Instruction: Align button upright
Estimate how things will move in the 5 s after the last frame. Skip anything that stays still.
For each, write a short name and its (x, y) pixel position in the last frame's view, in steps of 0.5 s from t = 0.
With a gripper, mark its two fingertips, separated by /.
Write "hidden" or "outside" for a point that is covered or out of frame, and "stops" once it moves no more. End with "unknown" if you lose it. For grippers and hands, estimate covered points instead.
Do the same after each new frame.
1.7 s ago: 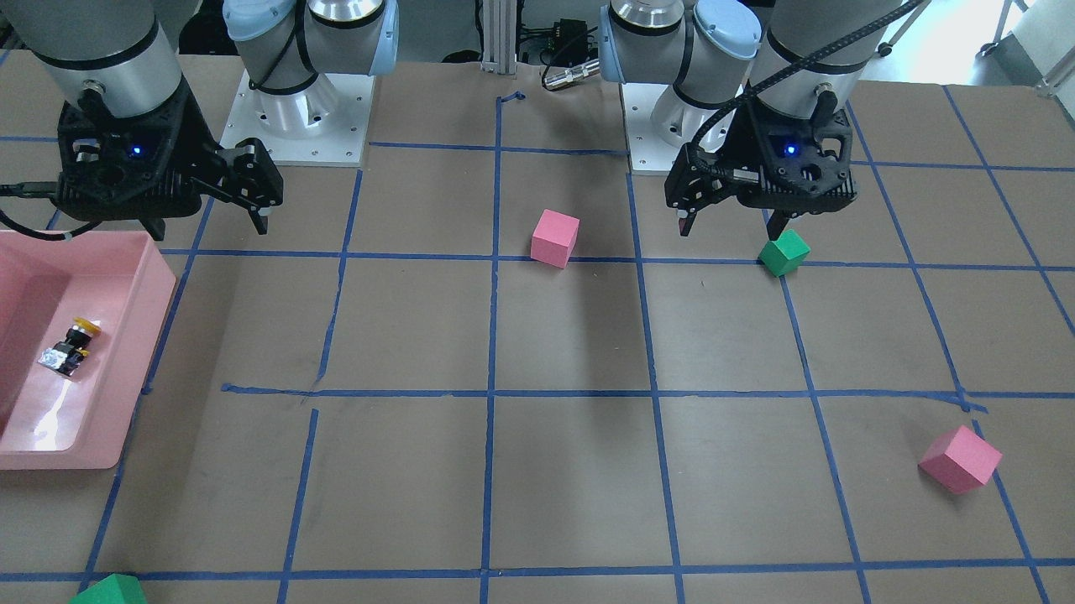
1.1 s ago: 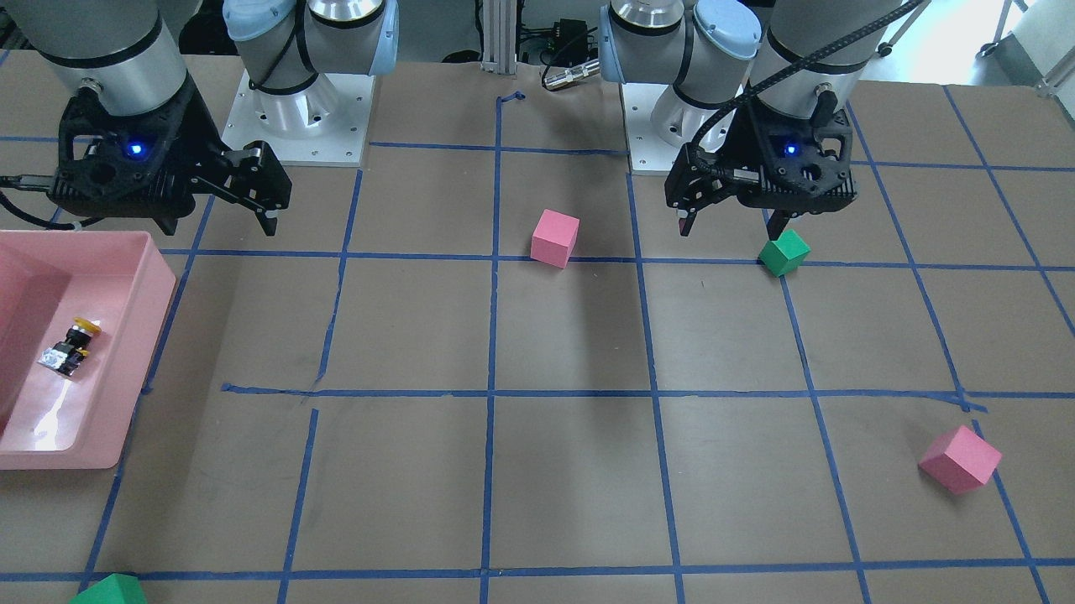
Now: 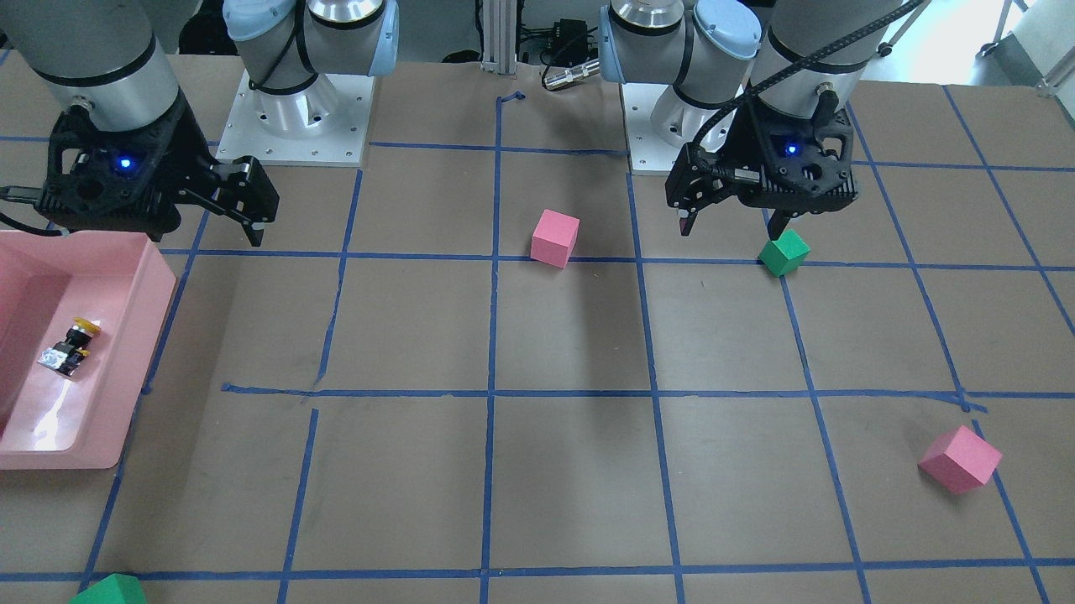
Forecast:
robot's right gripper: (257, 229)/(160, 219) (99, 233)/outside outside (8, 292)/outside (44, 305)/outside (67, 307)/outside (69, 307)/(12, 302) (34, 297)/(27, 296) outside (42, 268)/(7, 269) (62, 278)/outside

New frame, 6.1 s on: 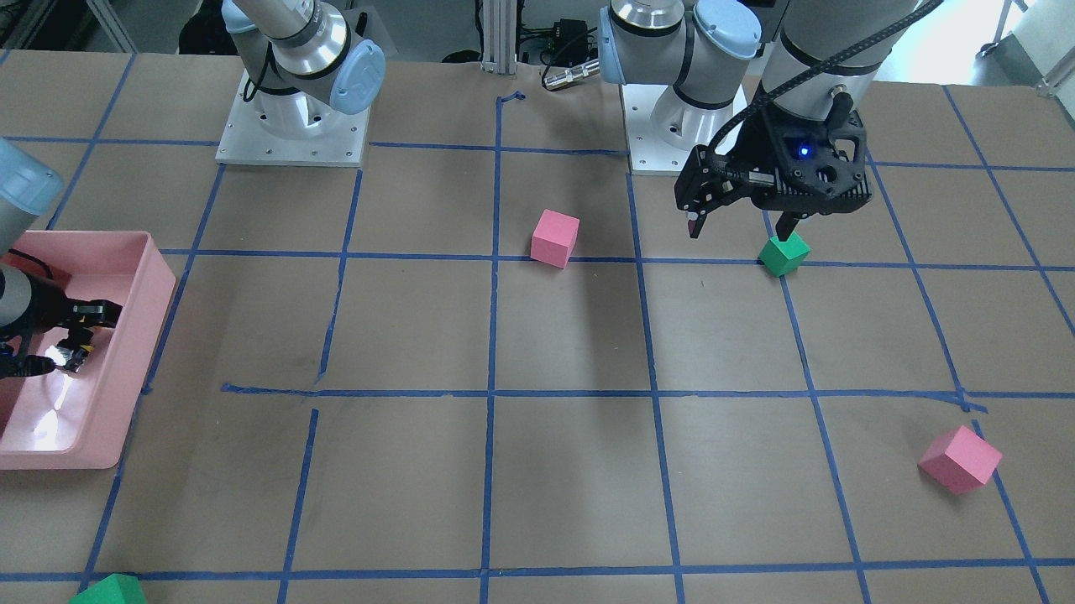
yellow-capped push button: (71, 349) (41, 348) (17, 343) (4, 331) (158, 380) (318, 432) (433, 441) (480, 446) (498, 456) (515, 465) (517, 466)
robot's right gripper: (88, 275)/(37, 273) (57, 275)/(27, 273) (7, 270)/outside outside (128, 331)/(90, 333) (328, 401)/(297, 407) (441, 400)/(414, 407) (491, 410)/(466, 418) (507, 407)/(482, 415) (522, 395)/(468, 413) (481, 364)/(414, 380)

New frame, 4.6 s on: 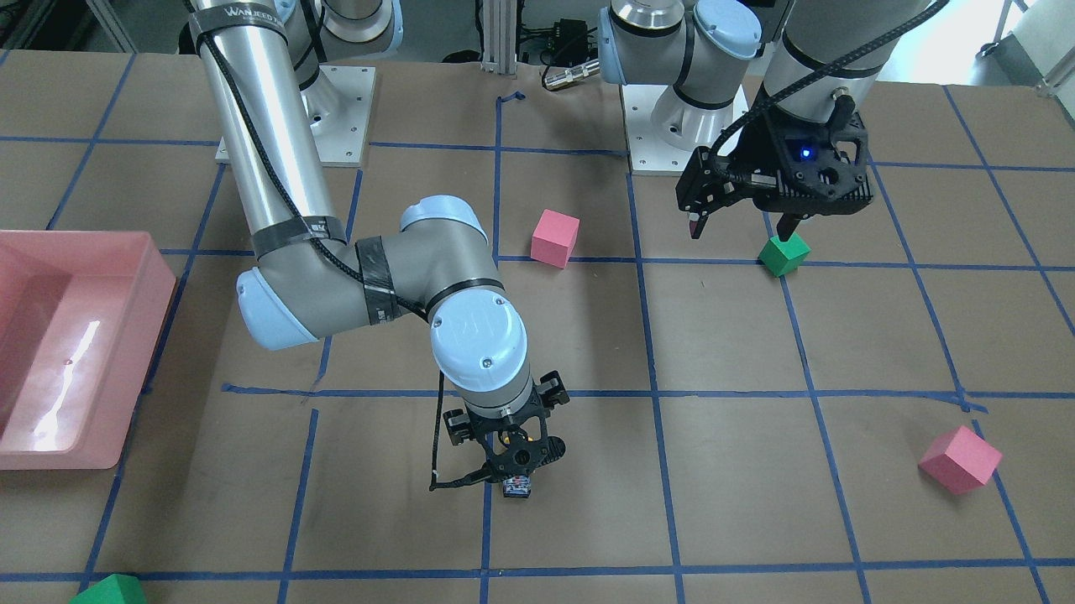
robot's left gripper: (764, 251)/(690, 246) (752, 255)/(679, 250) (693, 290)/(622, 283) (622, 330)/(554, 321) (576, 360)/(516, 350) (547, 384)/(491, 373) (529, 408)/(472, 399) (520, 424)/(465, 414) (518, 428)/(464, 417) (513, 428)/(467, 418) (508, 427)/(473, 420)
robot's right gripper: (523, 392)/(465, 411) (467, 360)/(399, 375) (342, 318)/(261, 319) (256, 284)/(168, 274) (250, 267)/(159, 256) (248, 253)/(154, 242) (249, 248)/(156, 237) stops

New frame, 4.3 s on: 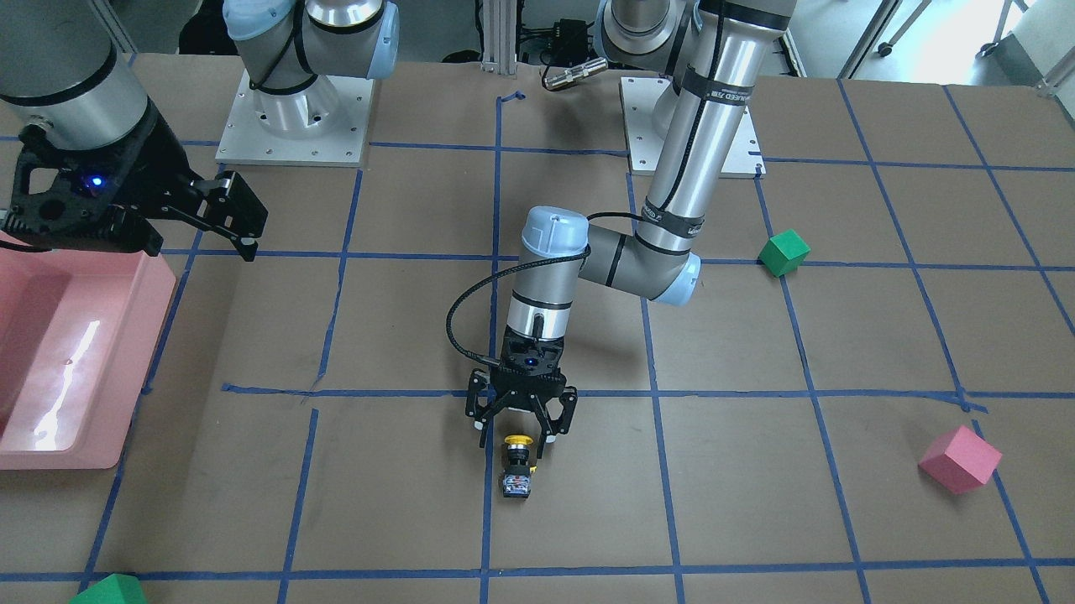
yellow-capped push button: (517, 466) (516, 466) (514, 466) (522, 453) (531, 435) hidden hidden (560, 419) (558, 409) (512, 384) (487, 376)
robot's left gripper: (515, 428)/(465, 418) (511, 427)/(470, 419) (503, 427)/(478, 422) (503, 430)/(477, 424) (520, 415)/(492, 410) (544, 357)/(516, 353) (554, 357)/(526, 357) (552, 388)/(525, 390) (561, 393)/(536, 396) (509, 348)/(484, 355) (476, 342)/(452, 350)
robot's right gripper: (246, 247)/(152, 236) (246, 245)/(151, 234) (240, 248)/(145, 236) (242, 249)/(147, 237) (235, 259)/(139, 247) (231, 262)/(134, 250) (232, 263)/(136, 251) (231, 268)/(136, 255) stops

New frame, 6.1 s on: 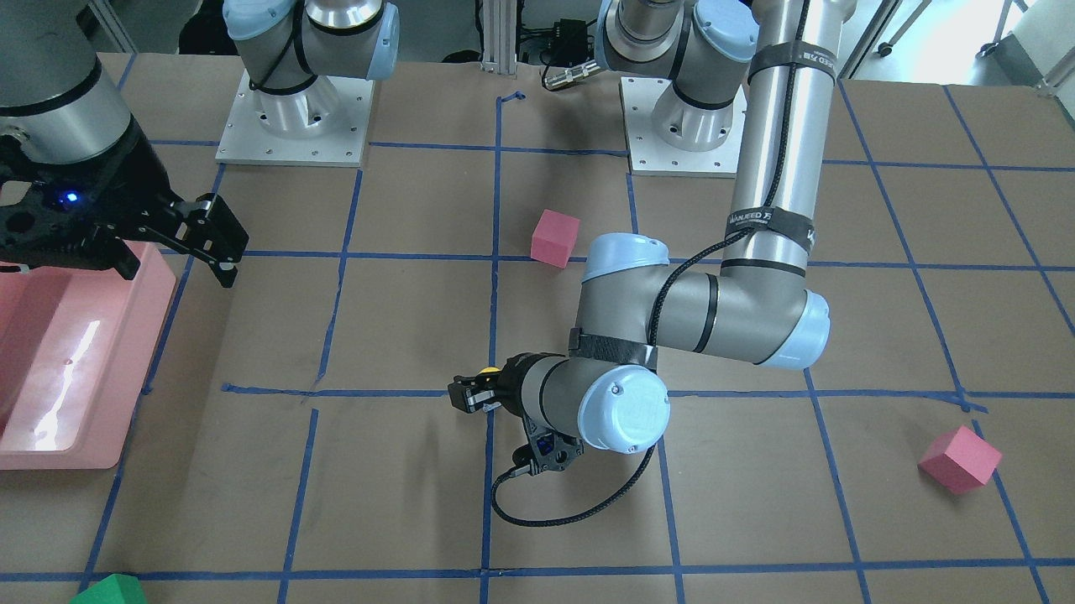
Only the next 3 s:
robot's left gripper: (485, 344)/(450, 357) (534, 329)/(473, 343) (623, 270)/(552, 266) (683, 236)/(607, 224) (710, 257)/(632, 244) (746, 250)/(669, 241) (748, 249)/(671, 240)
robot's right gripper: (225, 274)/(128, 261) (226, 273)/(129, 260) (224, 275)/(127, 262) (225, 275)/(128, 262) (203, 275)/(102, 258) (203, 280)/(103, 264) (214, 280)/(119, 264)

